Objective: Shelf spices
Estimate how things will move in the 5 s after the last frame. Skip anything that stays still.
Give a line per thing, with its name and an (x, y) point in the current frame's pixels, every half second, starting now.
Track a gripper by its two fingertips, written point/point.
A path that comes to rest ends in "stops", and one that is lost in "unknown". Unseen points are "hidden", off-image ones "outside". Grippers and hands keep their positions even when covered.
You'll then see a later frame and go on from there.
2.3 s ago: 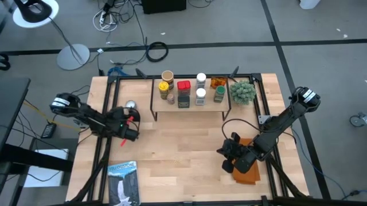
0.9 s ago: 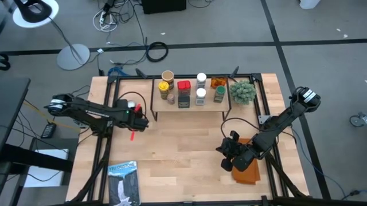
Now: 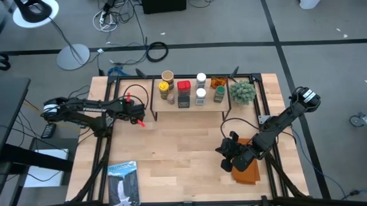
robot's left gripper: (125, 113)/(134, 116) (126, 99)/(136, 99) (135, 101)/(144, 103) (135, 93)/(144, 96) (156, 117)/(158, 128) (165, 137)/(163, 149) (159, 135)/(157, 146) (156, 129)/(154, 139) (146, 123)/(145, 134) (143, 113)/(144, 124) (145, 118)/(143, 129)

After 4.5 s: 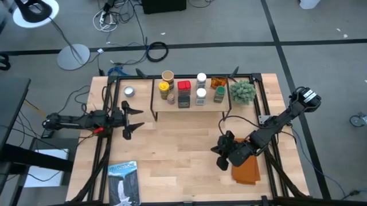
robot's right gripper: (211, 149)/(211, 149) (211, 149)/(211, 149) (211, 149)/(211, 149) (216, 148)/(216, 148) (224, 146)/(224, 146) (224, 135)/(224, 135) (223, 125)/(223, 125) (224, 121)/(224, 120) (226, 123)/(226, 123) (226, 120)/(226, 120) (226, 119)/(226, 119)

